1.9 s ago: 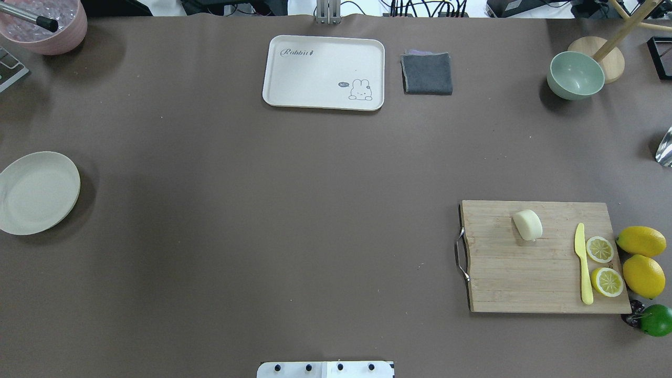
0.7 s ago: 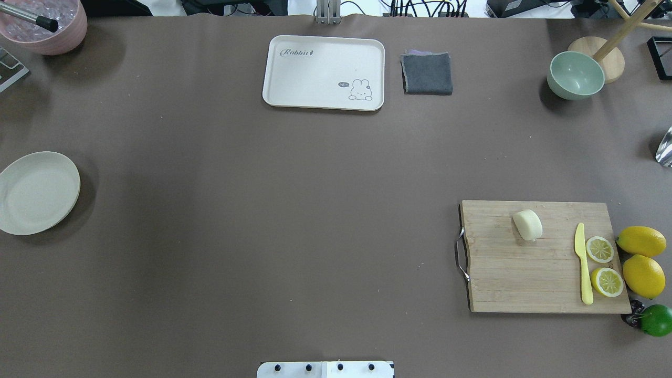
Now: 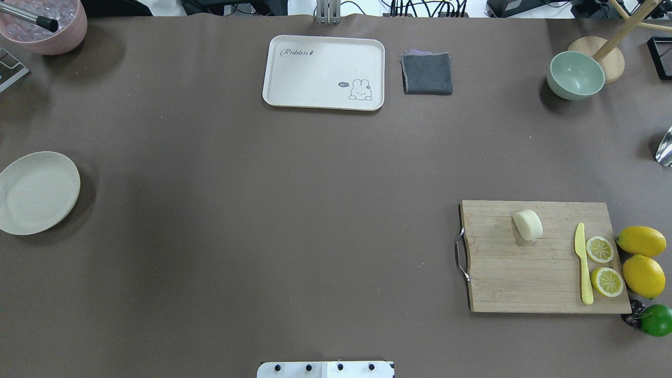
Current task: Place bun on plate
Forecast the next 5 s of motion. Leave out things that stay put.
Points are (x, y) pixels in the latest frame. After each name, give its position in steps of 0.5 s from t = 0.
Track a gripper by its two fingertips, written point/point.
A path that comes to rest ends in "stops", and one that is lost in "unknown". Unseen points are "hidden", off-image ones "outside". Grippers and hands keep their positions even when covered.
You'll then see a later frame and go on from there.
round cream plate: (37, 193) (37, 193) (37, 193) (37, 193) (37, 193) (37, 199) (52, 177) (108, 133) (185, 129) (277, 164) (329, 195)
robot's left gripper: outside outside outside/(6, 185) outside/(10, 193) (6, 186)/(22, 199) (17, 193)/(19, 195) (25, 170)/(26, 171) (55, 125)/(57, 126) (154, 115)/(155, 116) (253, 156)/(254, 157) (290, 191)/(292, 191)
robot's right gripper: outside outside outside outside outside outside outside (647, 31)/outside (634, 28)/outside stops

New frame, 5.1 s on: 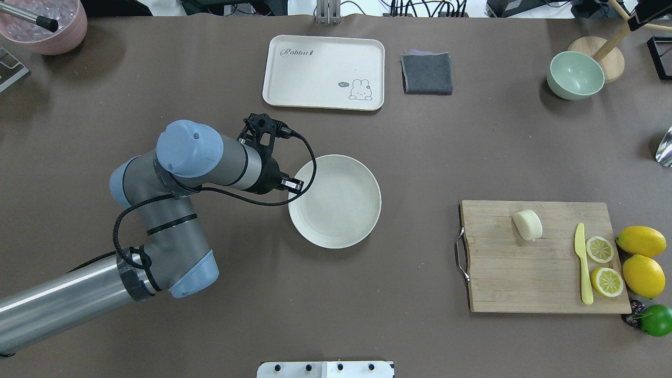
white steamed bun: (527, 225) (527, 225) (527, 225) (527, 225) (527, 225) (527, 225) (527, 225) (528, 225) (524, 218) (516, 202) (481, 160)
robot's left gripper: (293, 195)/(295, 196) (286, 192)/(306, 199) (229, 138)/(262, 146) (117, 96)/(149, 98) (30, 79)/(60, 87) (12, 72)/(42, 83) (1, 67)/(32, 80) outside/(18, 79) outside/(13, 80) outside/(8, 83) outside/(13, 91)
robot's right gripper: (631, 26)/outside (631, 28)/outside (619, 34)/(664, 22) (574, 58)/(617, 49) (546, 114)/(584, 103) (534, 179)/(569, 166) (514, 213)/(546, 197) (513, 223)/(544, 207) (510, 228)/(532, 219) (514, 220)/(519, 218) (470, 157)/(476, 155)

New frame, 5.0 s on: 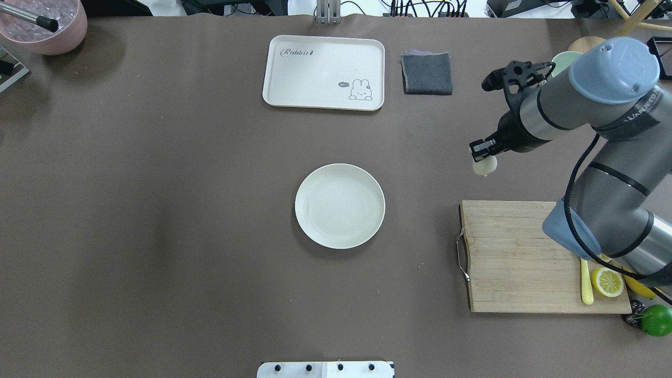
white steamed bun: (484, 161) (403, 153) (349, 176) (336, 194) (330, 192) stops
robot's left gripper: outside/(12, 90) outside/(15, 105) outside/(17, 105) outside/(18, 105) outside/(18, 105) outside/(20, 99) outside/(15, 97) outside outside outside outside
robot's right gripper: (473, 159)/(478, 157) (389, 150)/(393, 149) (344, 175)/(348, 174) (330, 194)/(337, 191) (318, 200)/(349, 188) (317, 194)/(354, 181) (350, 145)/(388, 137) (419, 86)/(458, 81) (513, 62)/(552, 55) (604, 76)/(643, 69) (649, 103)/outside

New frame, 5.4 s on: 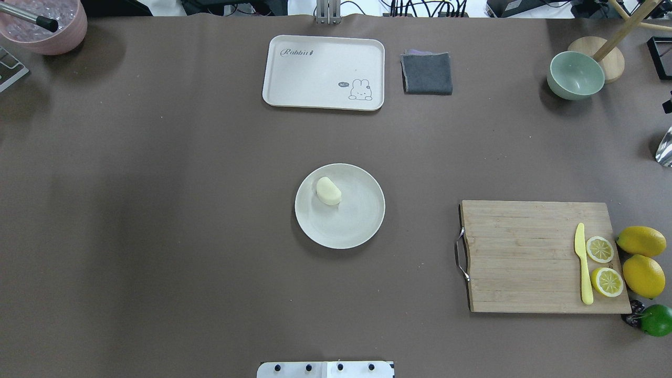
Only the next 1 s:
robot's right gripper: (665, 109)/outside (670, 92)/outside (670, 83)/outside

